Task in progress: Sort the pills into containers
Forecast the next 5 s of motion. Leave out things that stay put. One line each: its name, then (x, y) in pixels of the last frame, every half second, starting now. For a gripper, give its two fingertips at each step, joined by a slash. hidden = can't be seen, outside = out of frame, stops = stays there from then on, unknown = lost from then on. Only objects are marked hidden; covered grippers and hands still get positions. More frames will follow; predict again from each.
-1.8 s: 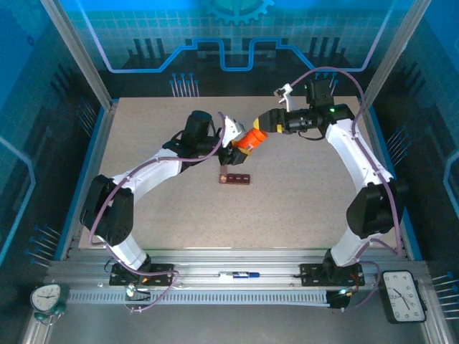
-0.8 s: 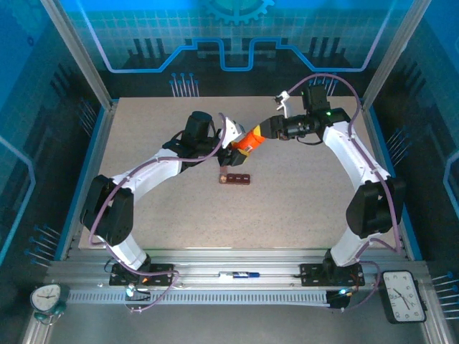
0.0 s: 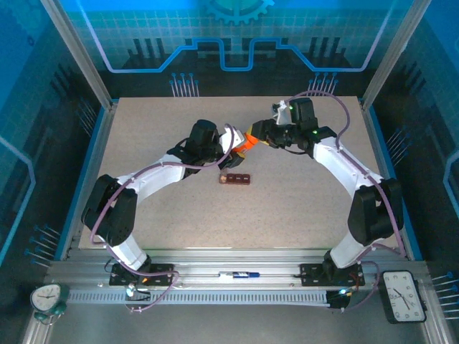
orange pill bottle: (245, 144) (248, 140) (251, 136) (252, 137) (252, 138) (251, 140) (250, 144) (249, 140) (250, 132) stops
robot's left gripper: (237, 145)/(243, 156) (243, 140)/(249, 151) (244, 140)/(249, 151) (247, 141)/(251, 152) (248, 142)/(252, 152) (248, 144)/(251, 154) (245, 147)/(250, 157) (242, 146)/(248, 155) (245, 136)/(250, 146) (250, 136)/(254, 145) (251, 136)/(254, 146)
robot's right gripper: (249, 134)/(255, 138) (249, 130)/(261, 138) (267, 114)/(279, 118) (260, 119)/(270, 117) (258, 125)/(266, 123) (256, 130)/(261, 128) (255, 133)/(260, 134) (252, 130)/(259, 134) (261, 117)/(274, 123) (259, 112)/(269, 109) (256, 120)/(263, 118)

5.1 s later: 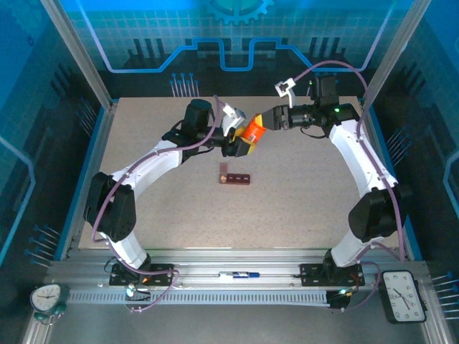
orange pill bottle: (252, 132) (250, 134) (247, 140) (247, 132) (248, 123) (248, 122) (248, 121) (247, 121) (246, 120) (247, 115) (249, 117)
robot's left gripper: (251, 136)/(254, 146) (248, 138)/(252, 147) (243, 143)/(249, 153) (247, 134)/(254, 144) (245, 129)/(250, 137) (249, 127)/(253, 136) (250, 128)/(253, 136) (248, 128)/(252, 136) (247, 126)/(252, 134) (248, 121)/(253, 130) (250, 123)/(254, 133)
robot's right gripper: (256, 121)/(262, 119) (254, 123)/(259, 123) (249, 130)/(257, 132) (252, 120)/(266, 125) (262, 115)/(273, 112) (252, 109)/(261, 104) (250, 110)/(255, 108) (248, 112)/(254, 109) (246, 110)/(253, 108) (259, 108)/(271, 103) (260, 102)/(266, 93)

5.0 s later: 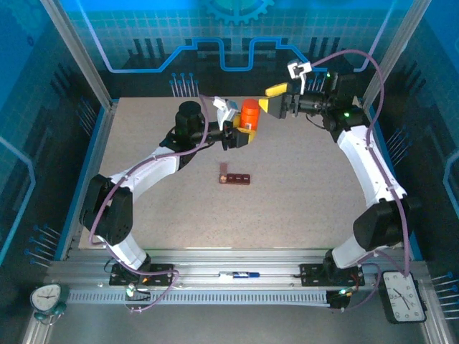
robot's right gripper: (260, 102)/(266, 93) (247, 107)/(252, 99) (245, 110)/(248, 105) (243, 113)/(250, 108) (240, 108)/(249, 104) (255, 108)/(269, 102) (255, 121)/(265, 114) (250, 120)/(258, 111) (250, 114)/(259, 104) (250, 112)/(255, 106) (249, 113)/(255, 108)

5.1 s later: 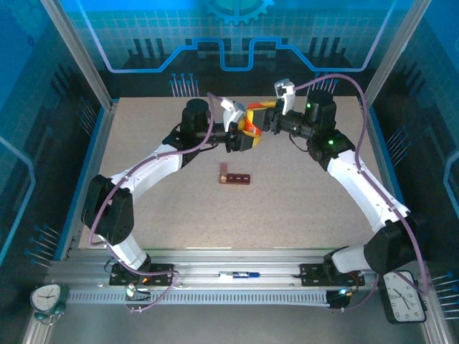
orange pill bottle: (253, 121) (253, 119) (255, 118) (255, 120) (256, 121) (257, 127) (265, 137) (272, 147) (277, 159) (280, 168) (281, 170)
robot's left gripper: (255, 127)/(259, 137) (255, 124)/(259, 133) (257, 123)/(261, 133) (258, 127)/(261, 136) (258, 128)/(261, 137) (258, 130)/(261, 140) (254, 126)/(261, 143) (244, 134)/(255, 151) (227, 123)/(245, 137) (221, 118)/(241, 131) (217, 118)/(239, 130)
robot's right gripper: (249, 113)/(256, 108) (253, 109)/(265, 103) (261, 103)/(270, 93) (250, 111)/(257, 103) (250, 110)/(254, 106) (250, 114)/(257, 109) (253, 124)/(261, 121) (268, 130)/(277, 129) (275, 144)/(285, 143) (274, 154)/(285, 153) (273, 155)/(289, 153)

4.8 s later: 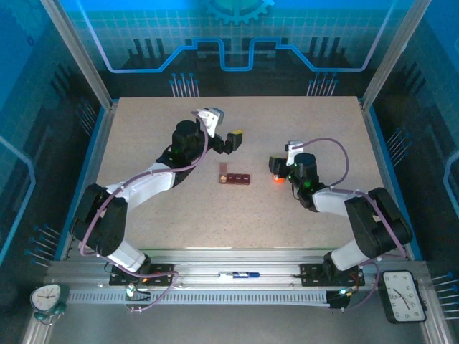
robot's left gripper: (219, 119)/(240, 131) (211, 116)/(233, 127) (186, 114)/(210, 115) (186, 133)/(208, 133) (199, 140)/(221, 141) (207, 145)/(222, 147) (223, 150)/(223, 150) (223, 158)/(223, 158) (223, 165)/(223, 165) (224, 175)/(224, 175) (223, 178)/(223, 178)
robot's right gripper: (273, 157)/(287, 155) (266, 140)/(283, 136) (222, 154)/(236, 148) (230, 175)/(244, 170) (236, 175)/(249, 171) (237, 178)/(250, 174) (236, 179)/(249, 175) stops

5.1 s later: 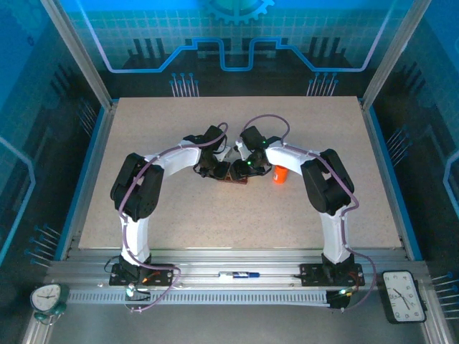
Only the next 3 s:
robot's left gripper: (222, 178)/(222, 178) (222, 178)/(222, 178) (219, 170)/(226, 172) (199, 122)/(223, 127) (156, 136)/(183, 138) (149, 166)/(174, 167) (151, 163)/(175, 164)
robot's right gripper: (234, 178)/(246, 175) (234, 178)/(246, 175) (236, 172)/(249, 170) (248, 124)/(270, 125) (292, 133)/(316, 138) (302, 152)/(326, 154) (301, 156)/(326, 155)

